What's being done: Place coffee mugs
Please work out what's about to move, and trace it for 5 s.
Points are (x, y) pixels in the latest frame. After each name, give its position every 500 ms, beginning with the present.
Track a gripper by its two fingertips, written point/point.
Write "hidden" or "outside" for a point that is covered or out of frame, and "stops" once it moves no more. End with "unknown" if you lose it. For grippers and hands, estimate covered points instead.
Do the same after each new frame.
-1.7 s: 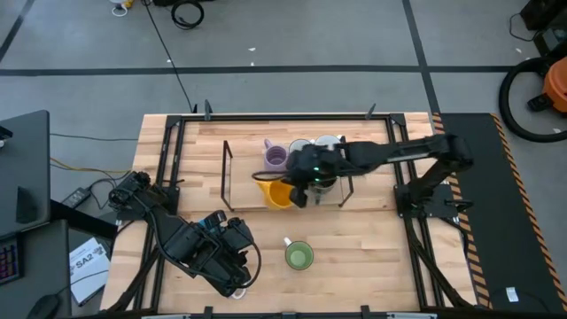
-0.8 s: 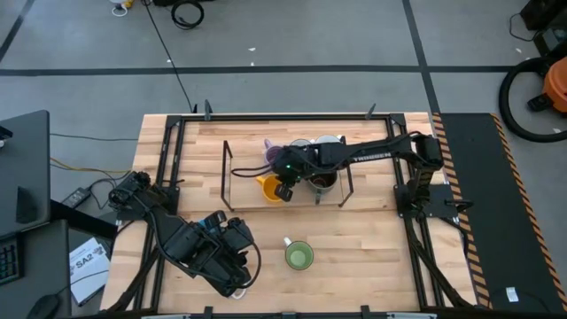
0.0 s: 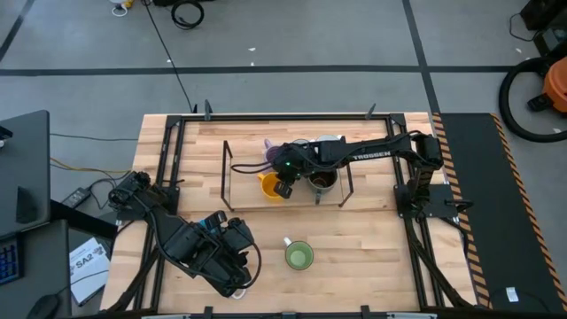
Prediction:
robot's left gripper: (243, 241)/(248, 253) (244, 239)/(249, 251) (260, 223)/(264, 235) (276, 186)/(280, 196) (283, 182)/(287, 192) (285, 184)/(289, 193) (284, 187)/(287, 195) (282, 190)/(283, 192) (276, 195)/(277, 196) (267, 192)/(268, 193) (265, 180)/(266, 181)
robot's right gripper: (277, 176)/(279, 173) (276, 175)/(278, 170) (300, 166)/(301, 160) (336, 173)/(335, 166) (339, 177)/(339, 170) stops

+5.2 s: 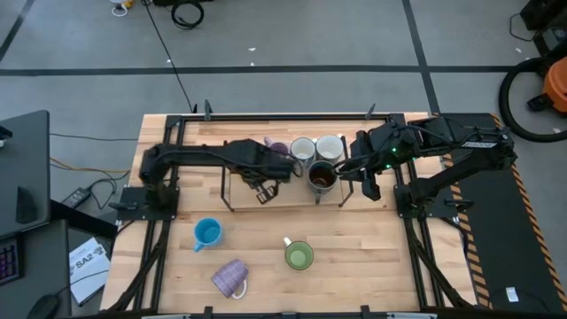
robot's left gripper: (255, 175)/(256, 176) (254, 166)/(255, 167) (258, 163)/(259, 164) (258, 163)/(260, 164) (258, 162)/(260, 164) (256, 159)/(263, 166) (258, 164)/(265, 171) (256, 163)/(263, 170) (243, 215)/(249, 223) (220, 239)/(228, 247) (214, 234)/(222, 241)

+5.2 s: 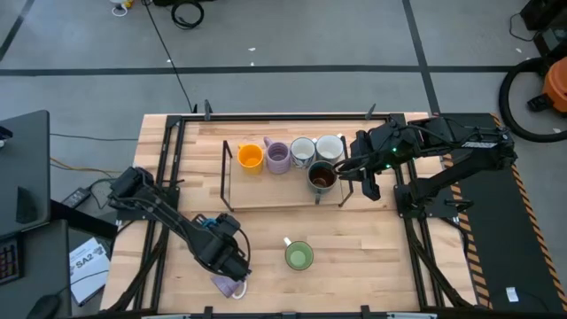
blue mug: (207, 233) (207, 233) (210, 231) (214, 229) (215, 228) hidden hidden (278, 185) (282, 184) (288, 187) (290, 187)
robot's left gripper: (216, 233)/(224, 240) (218, 231)/(226, 238) (221, 231)/(228, 238) (223, 234)/(226, 236) (223, 235)/(224, 236) (234, 240)/(235, 240) (271, 227)/(272, 228) (285, 188)/(286, 188) (293, 179)/(294, 179) (299, 184)/(300, 184) (300, 180)/(301, 180)

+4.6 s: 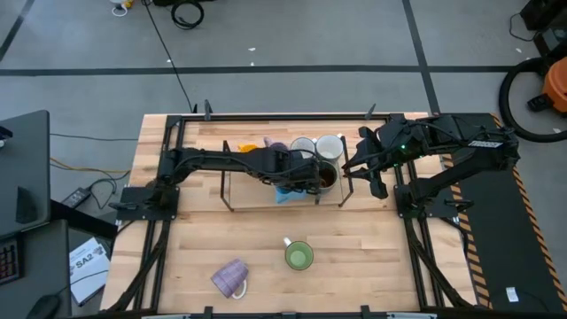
robot's left gripper: (299, 184)/(301, 185) (300, 179)/(301, 180) (300, 179)/(302, 180) (300, 179)/(304, 179) (303, 177)/(308, 178) (303, 176)/(308, 178) (291, 209)/(294, 213) (297, 225)/(298, 231) (311, 238)/(309, 244) stops

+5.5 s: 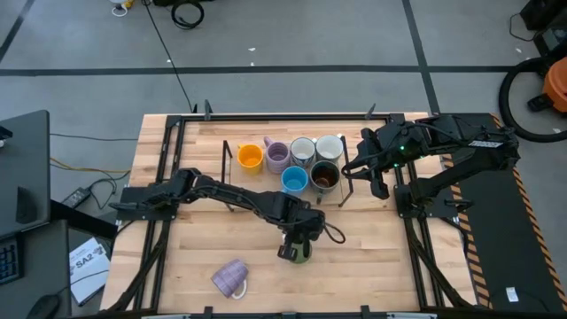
green mug with white handle: (298, 249) (296, 244) (282, 242) (270, 240) stops
robot's left gripper: (303, 237)/(302, 239) (291, 233)/(291, 234) (278, 230)/(278, 231) (260, 229)/(261, 231) (259, 226)/(263, 231) (271, 242)/(274, 248) (272, 246)/(273, 253) (271, 250)/(271, 257) (269, 246)/(269, 252) (270, 248)/(270, 251) (272, 251)/(273, 252)
robot's right gripper: (346, 178)/(345, 170) (346, 178)/(345, 170) (347, 178)/(346, 170) (347, 178)/(346, 170) (347, 178)/(346, 170) (348, 181)/(347, 173) (337, 207)/(335, 199) (327, 221)/(325, 213) stops

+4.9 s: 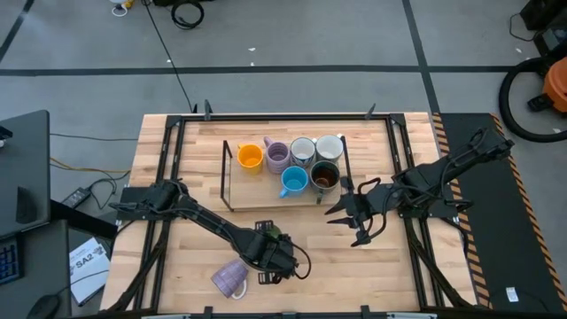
green mug with white handle: (269, 239) (269, 237) hidden (267, 209) (267, 198) (269, 192) (272, 188) (275, 185) stops
robot's left gripper: (273, 250)/(273, 252) (274, 251)/(274, 253) (277, 237)/(277, 239) (272, 212)/(272, 214) (273, 195)/(274, 197) (268, 197)/(268, 198) (276, 192)/(276, 193) (279, 192)/(279, 193) stops

